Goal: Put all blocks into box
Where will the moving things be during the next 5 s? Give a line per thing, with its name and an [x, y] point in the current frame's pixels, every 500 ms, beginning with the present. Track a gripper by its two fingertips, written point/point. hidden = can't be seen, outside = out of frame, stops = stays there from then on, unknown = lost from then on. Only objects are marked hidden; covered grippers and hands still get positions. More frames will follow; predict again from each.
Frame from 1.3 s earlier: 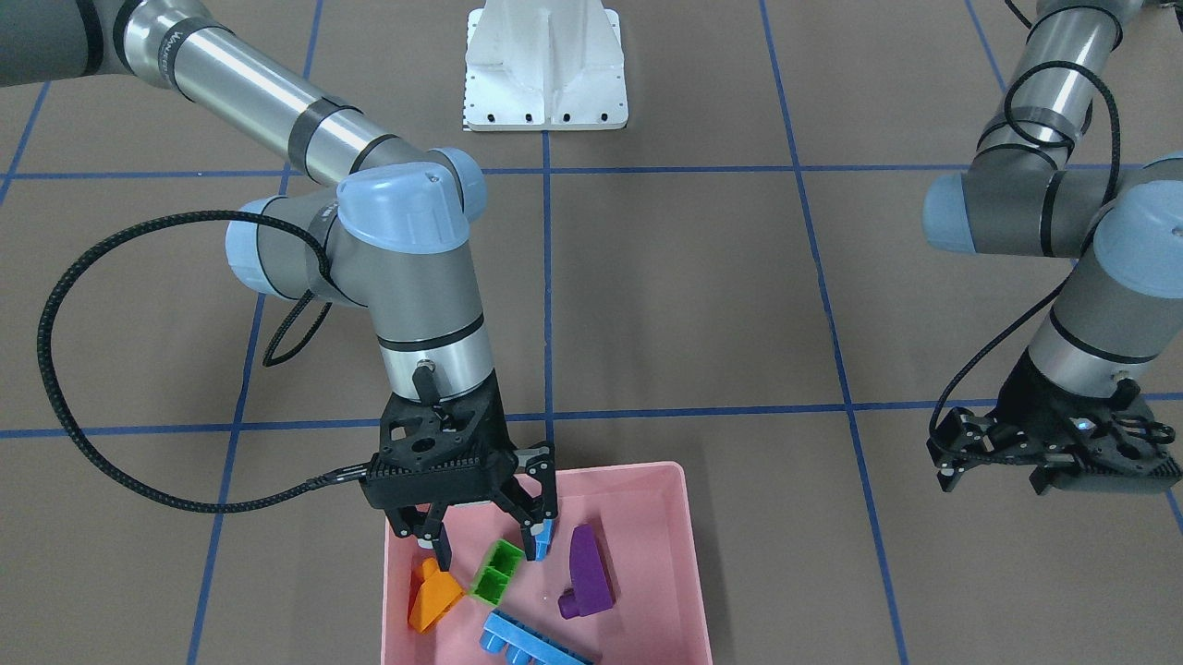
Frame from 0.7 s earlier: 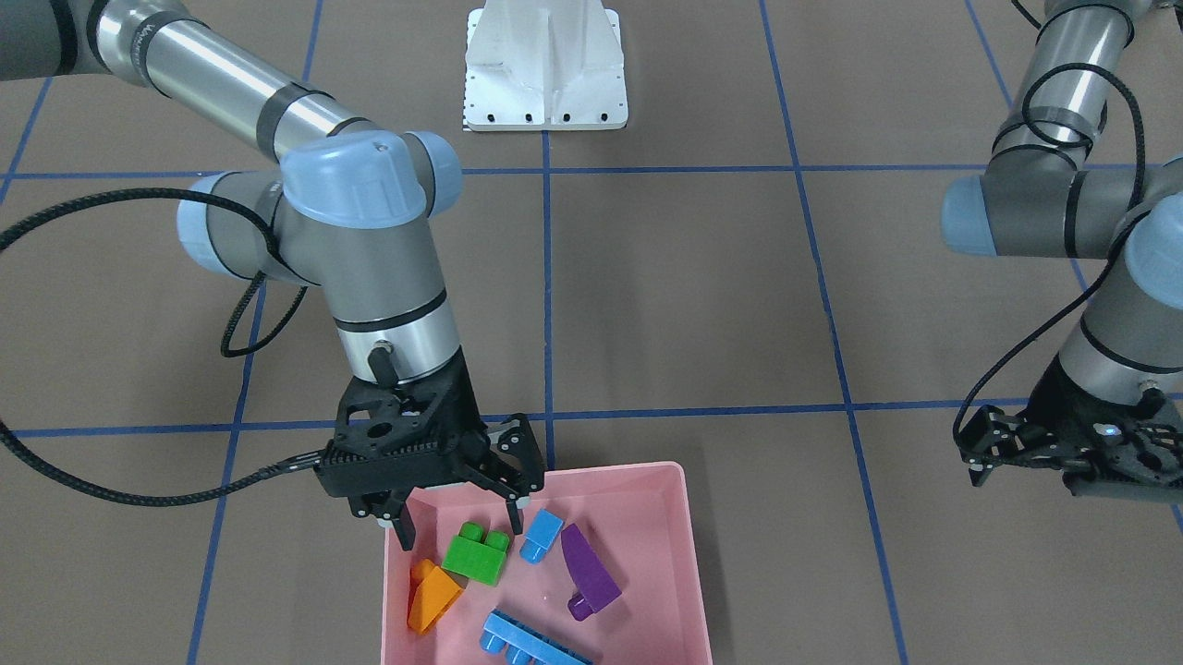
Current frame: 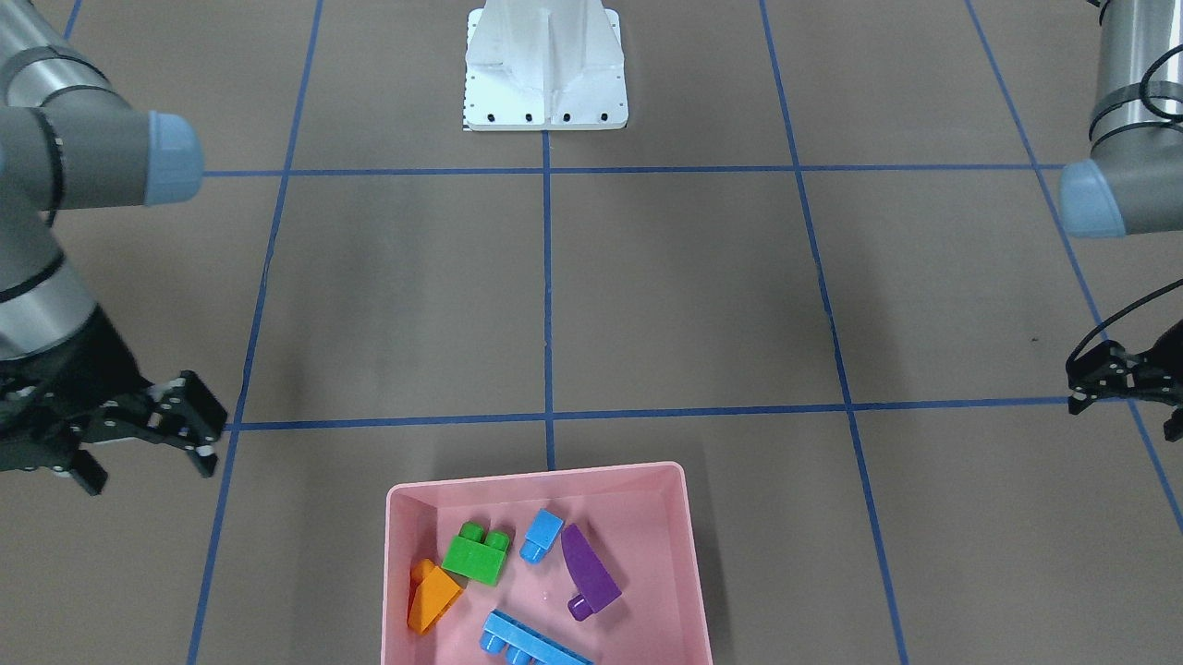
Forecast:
robot's left gripper: [1161, 435]/[1073, 410] outside/[1134, 360] outside/[1149, 358] outside/[1162, 347] outside outside outside stops
robot's right gripper: [213, 472]/[111, 488] outside outside outside outside outside outside outside outside stops

